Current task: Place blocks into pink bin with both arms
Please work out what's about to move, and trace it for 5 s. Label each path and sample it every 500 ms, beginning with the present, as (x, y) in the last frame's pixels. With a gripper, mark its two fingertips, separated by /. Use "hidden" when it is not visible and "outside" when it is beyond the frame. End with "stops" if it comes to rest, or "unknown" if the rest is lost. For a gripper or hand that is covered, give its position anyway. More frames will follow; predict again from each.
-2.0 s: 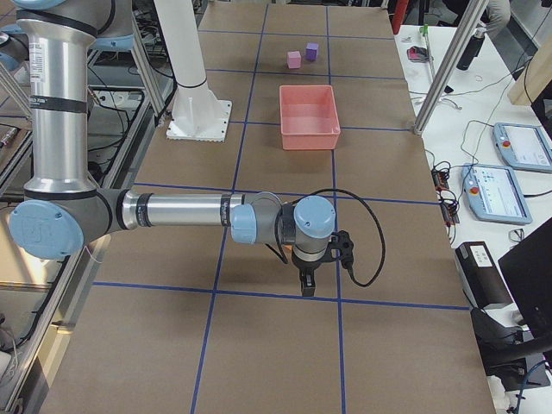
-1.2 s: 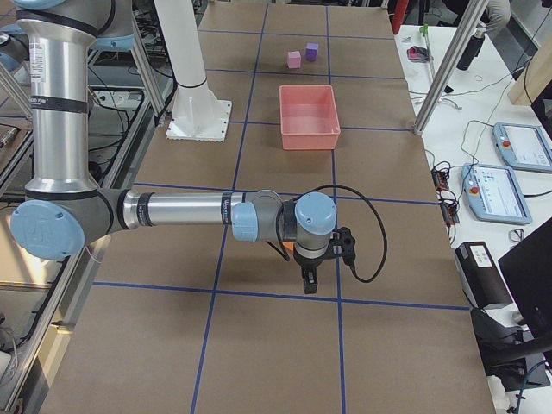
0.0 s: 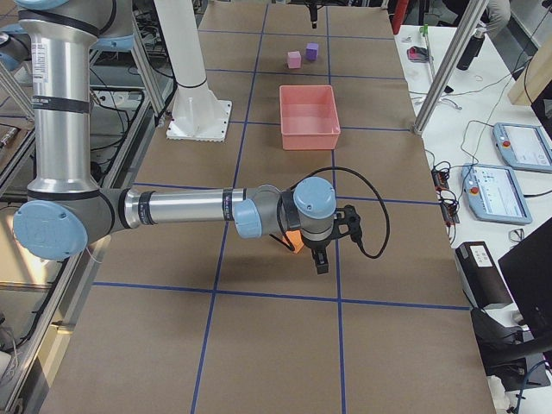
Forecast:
pink block: (294, 59) (294, 59) (294, 59) (294, 59) (294, 59) (295, 57) (296, 53) (297, 48) (302, 46) (305, 44) (307, 44)
robot's left gripper: (312, 21)/(313, 28) (298, 41)/(301, 49) (293, 48)/(295, 57) (291, 50)/(292, 59) (290, 54)/(292, 61) (288, 54)/(289, 59) (290, 48)/(292, 52) (293, 43)/(295, 47) (299, 40)/(301, 44) (301, 39)/(305, 43) (303, 40)/(307, 43)
robot's right gripper: (313, 237)/(320, 266) (313, 230)/(319, 259) (313, 230)/(319, 259) (313, 229)/(320, 258) (315, 226)/(322, 256) (319, 221)/(326, 249) (319, 189)/(321, 215) (306, 193)/(296, 216) (294, 197)/(282, 217) (290, 201)/(280, 220) (292, 202)/(282, 221)

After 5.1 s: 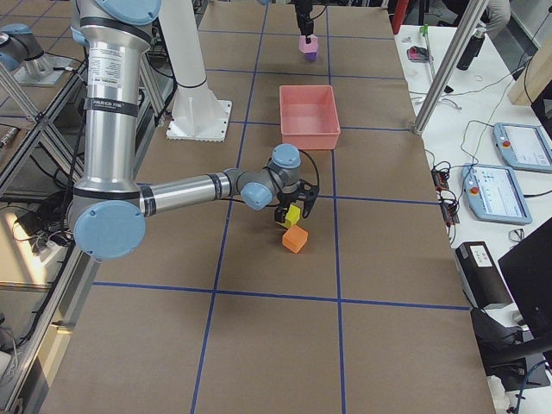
pink block: (308, 44) (306, 58) (304, 75) (303, 91) hidden (298, 122) stops
yellow block: (288, 216) (288, 216) (288, 216) (289, 214) (306, 172) (321, 133) (321, 120) (320, 110) (319, 102) stops
robot's left gripper: (304, 40)/(308, 43) (301, 56)/(305, 60) (297, 80)/(303, 84) (297, 85)/(306, 91) (298, 80)/(308, 87) (304, 56)/(308, 66) (313, 36)/(312, 47) (318, 34)/(315, 45) stops
robot's right gripper: (293, 203)/(283, 221) (294, 205)/(284, 223) (294, 205)/(284, 223) (294, 208)/(287, 219) (307, 174)/(300, 186) (324, 126)/(320, 139) (328, 104)/(329, 117) (320, 98)/(323, 109) (318, 95)/(322, 105) (317, 98)/(321, 107) (316, 100)/(320, 109)

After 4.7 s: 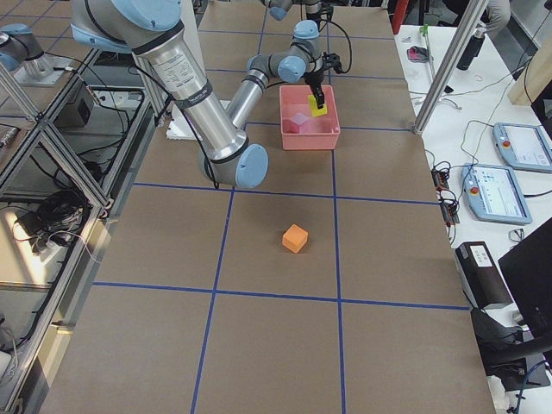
purple block: hidden hidden hidden hidden hidden hidden hidden hidden (321, 32) (316, 47) (310, 63)
yellow block: (317, 105) (317, 106) (316, 109) (316, 112) (316, 122) (316, 130) stops
robot's left gripper: (317, 36)/(314, 46) (317, 39)/(315, 48) (316, 39)/(315, 49) (316, 40)/(315, 49) (314, 42)/(314, 51) (311, 45)/(311, 54) (309, 48)/(309, 54) (313, 36)/(314, 40) (318, 29)/(321, 34) (307, 56)/(311, 61) (303, 72)/(308, 78)
robot's right gripper: (316, 99)/(320, 108) (315, 101)/(320, 110) (315, 104)/(320, 113) (313, 107)/(317, 116) (311, 107)/(315, 116) (308, 102)/(314, 115) (317, 96)/(322, 111) (335, 114)/(343, 130) (334, 169)/(348, 185) (317, 203)/(334, 218) (311, 218)/(329, 233)

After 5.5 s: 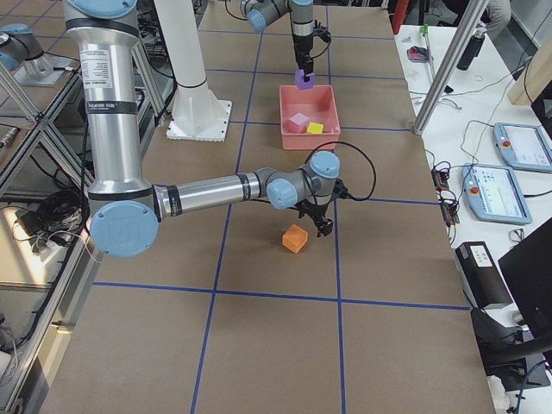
purple block: (304, 79) (302, 82) (301, 84) (299, 86) (298, 88) (295, 93) (293, 98) stops
orange block: (295, 238) (295, 238) (295, 238) (295, 238) (297, 229) (304, 191) (311, 153) (314, 121) (309, 105) (307, 94) (308, 94)
robot's left gripper: (302, 75)/(306, 81) (299, 78)/(304, 84) (299, 79)/(303, 85) (298, 79)/(302, 86) (296, 80)/(301, 89) (296, 76)/(302, 86) (302, 57)/(305, 67) (312, 29)/(310, 39) (317, 14)/(312, 25) stops
robot's right gripper: (302, 218)/(319, 235) (296, 222)/(312, 240) (292, 223)/(308, 241) (289, 228)/(304, 246) (289, 230)/(302, 246) (295, 218)/(305, 230) (314, 157)/(323, 169) (308, 107)/(312, 118) (303, 90)/(304, 100) (303, 84)/(304, 93) (306, 83)/(307, 98)

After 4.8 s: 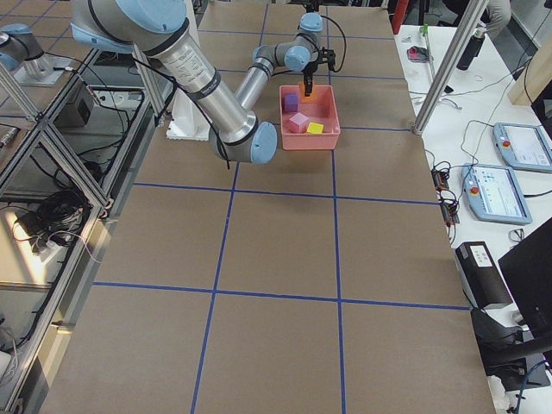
orange block: (308, 92) (309, 99) (310, 105) (310, 110) stops
robot's left gripper: (315, 11)/(310, 22) (315, 12)/(311, 23) (314, 14)/(310, 24) (314, 4)/(309, 14) outside outside stops
robot's right gripper: (306, 85)/(307, 96) (305, 89)/(308, 105) (319, 130)/(323, 148) (320, 191)/(327, 212) (306, 246)/(310, 274) (292, 278)/(296, 310) (284, 286)/(286, 319) (288, 278)/(289, 312) (294, 262)/(294, 294) (298, 254)/(298, 285) (297, 256)/(298, 287)

